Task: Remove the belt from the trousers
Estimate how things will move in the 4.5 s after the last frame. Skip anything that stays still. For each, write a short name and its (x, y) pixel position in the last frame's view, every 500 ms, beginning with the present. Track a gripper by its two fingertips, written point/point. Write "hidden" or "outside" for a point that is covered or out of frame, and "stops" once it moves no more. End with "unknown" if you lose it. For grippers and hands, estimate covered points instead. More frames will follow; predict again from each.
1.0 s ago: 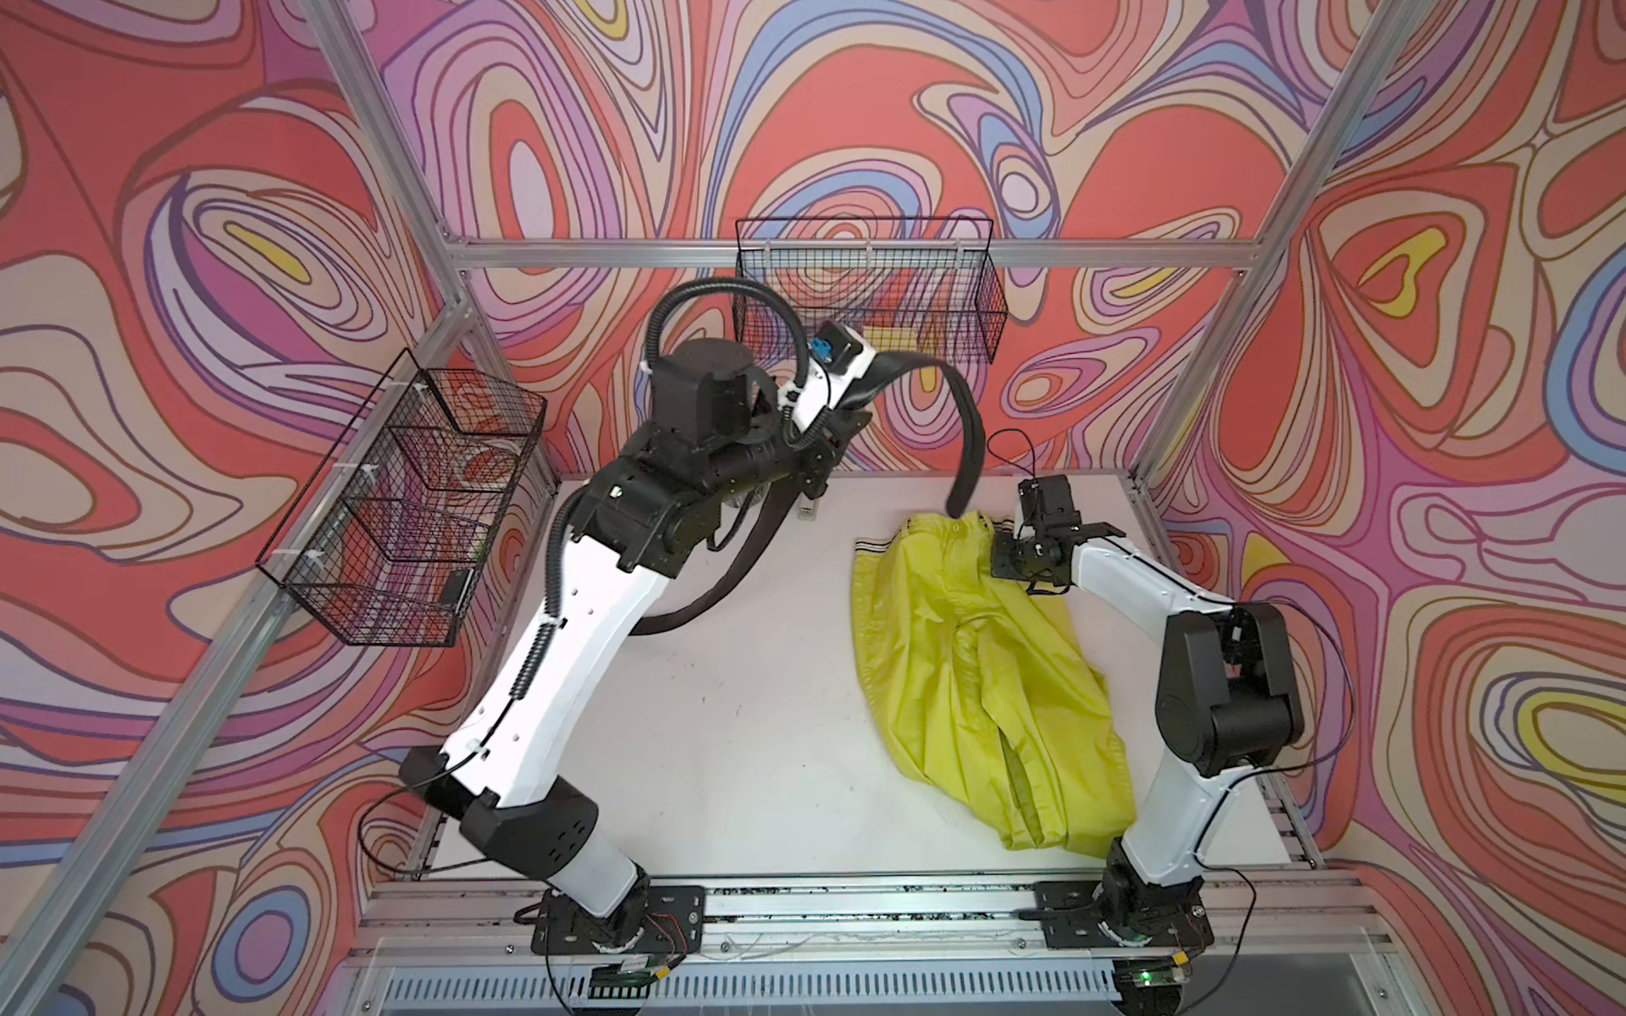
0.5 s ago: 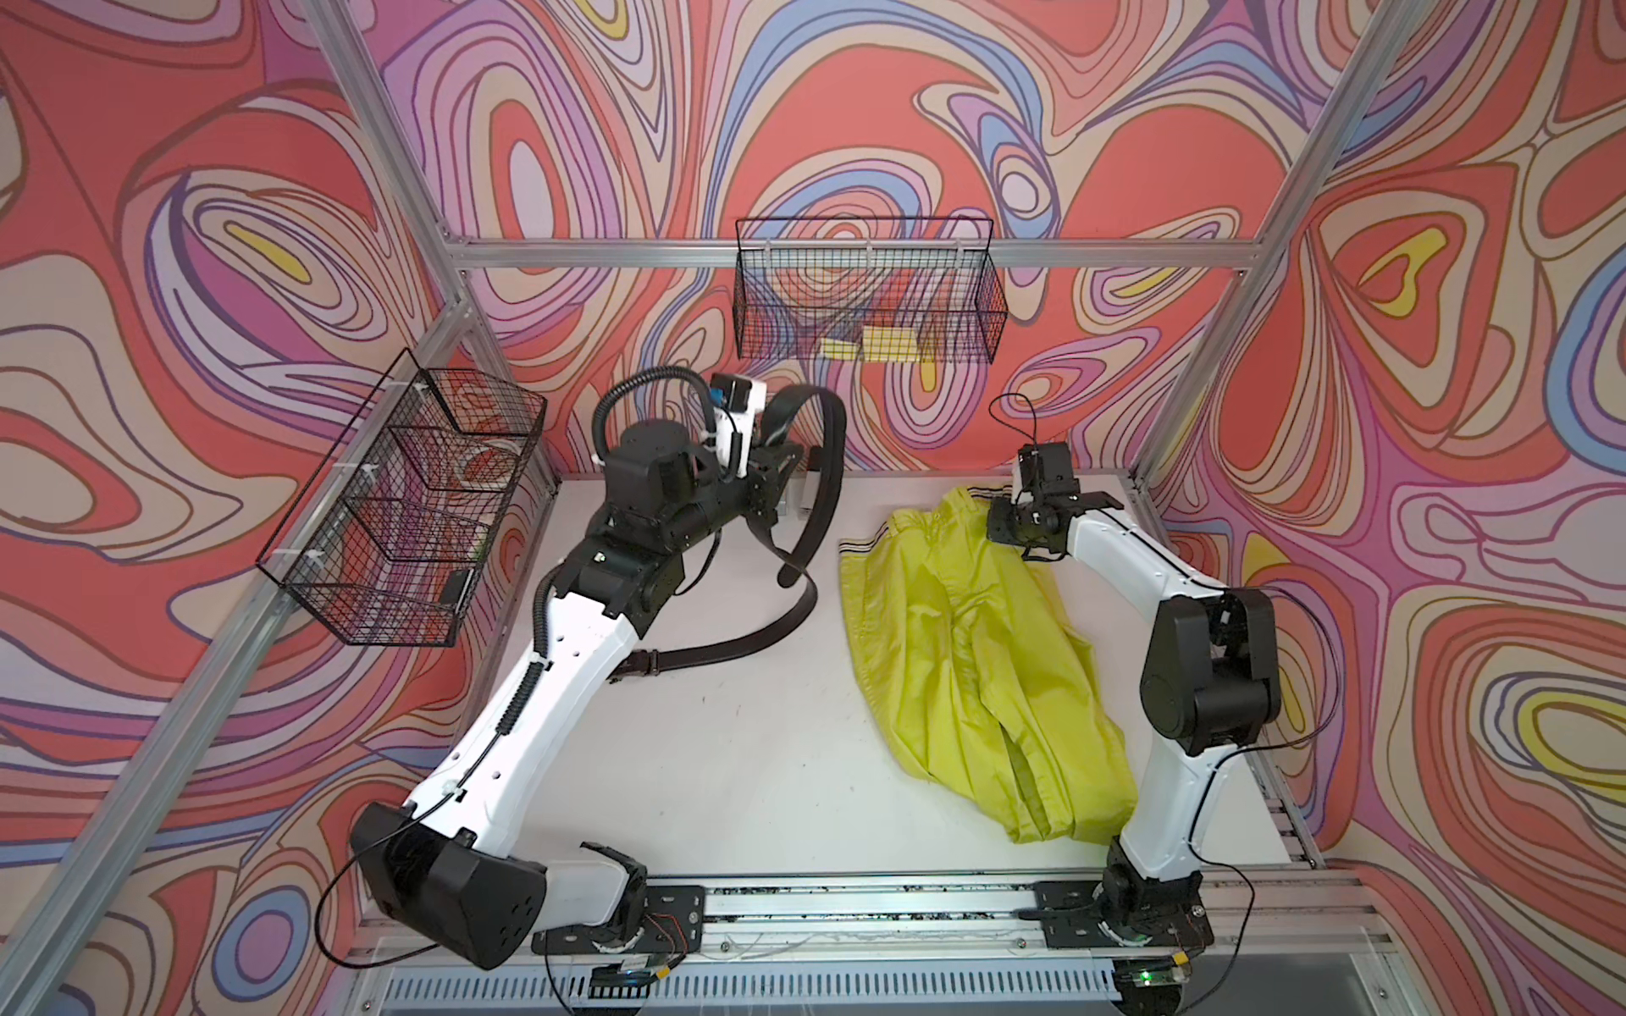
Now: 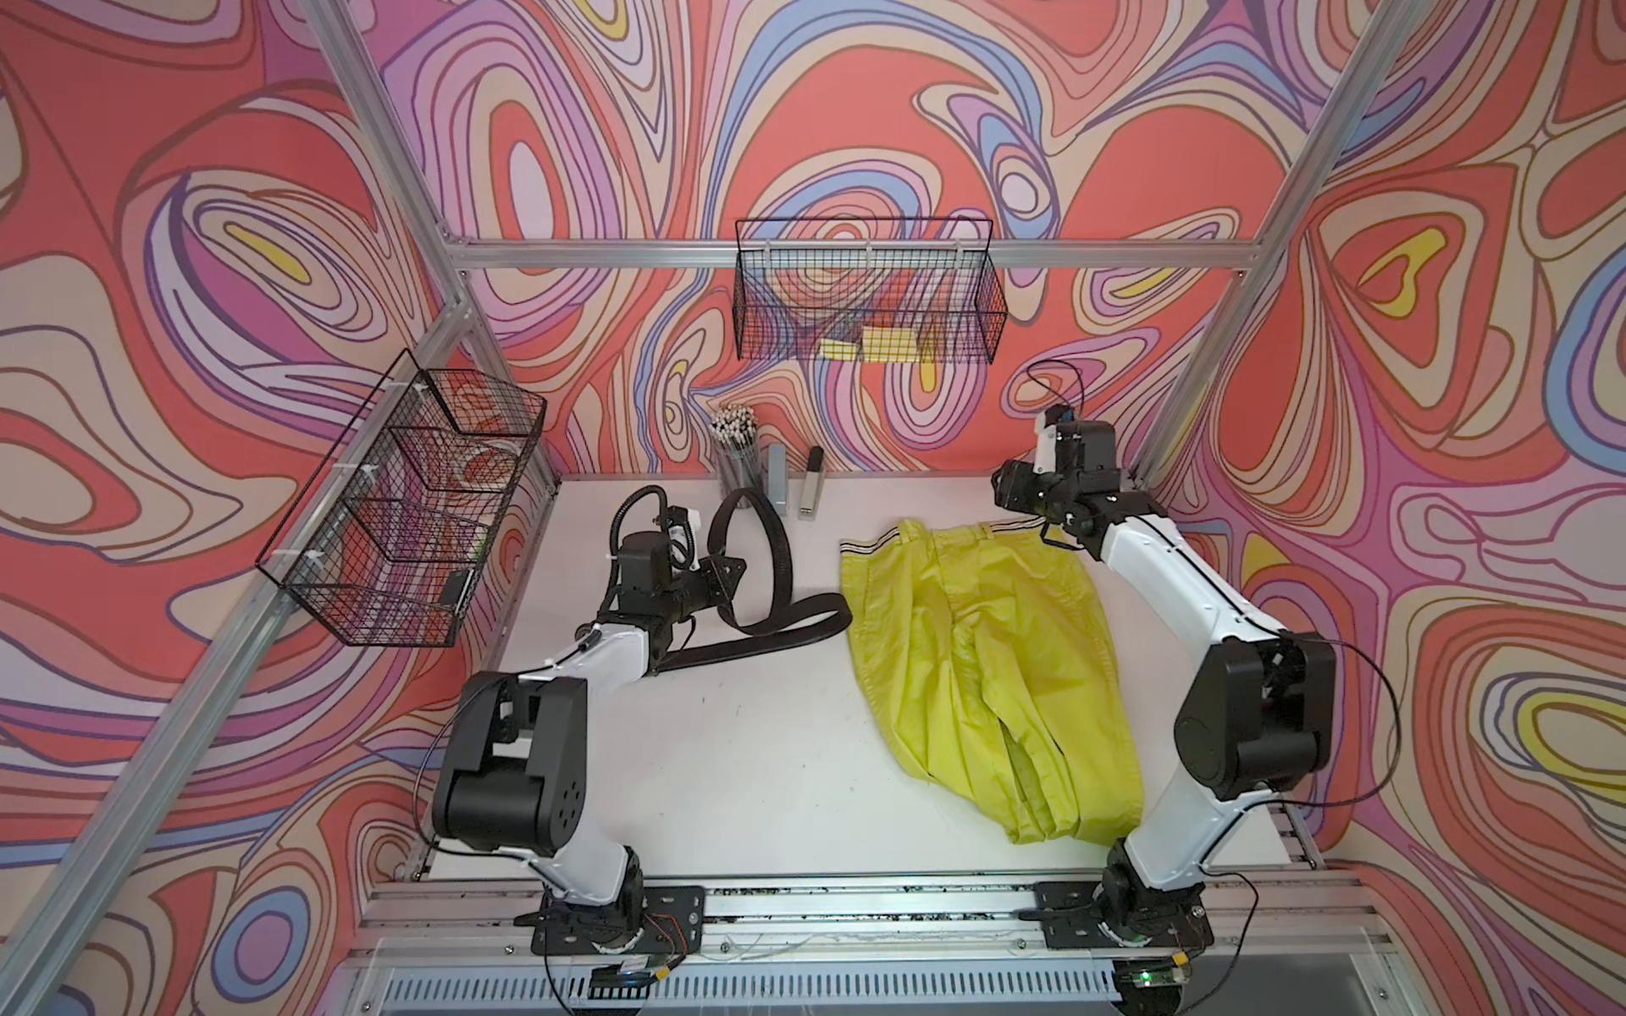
black belt: (765, 589) (760, 568) (753, 560) (731, 601) (714, 635) stops
robot's left gripper: (737, 566)/(744, 564) (675, 572)/(720, 559) (632, 522)/(698, 523) (616, 557)/(683, 557) (590, 595)/(654, 586) (606, 591)/(665, 584) (616, 583)/(674, 580) (606, 573)/(668, 566) (622, 627)/(682, 622) (631, 619)/(691, 619)
robot's right gripper: (994, 477)/(1027, 483) (1051, 466)/(1103, 479) (1080, 499)/(1150, 519) (1072, 536)/(1141, 551) (1054, 568)/(1118, 582) (1034, 552)/(1093, 561) (1025, 557)/(1082, 563) (1039, 568)/(1099, 575) (1035, 582)/(1094, 590) (1035, 583)/(1093, 592)

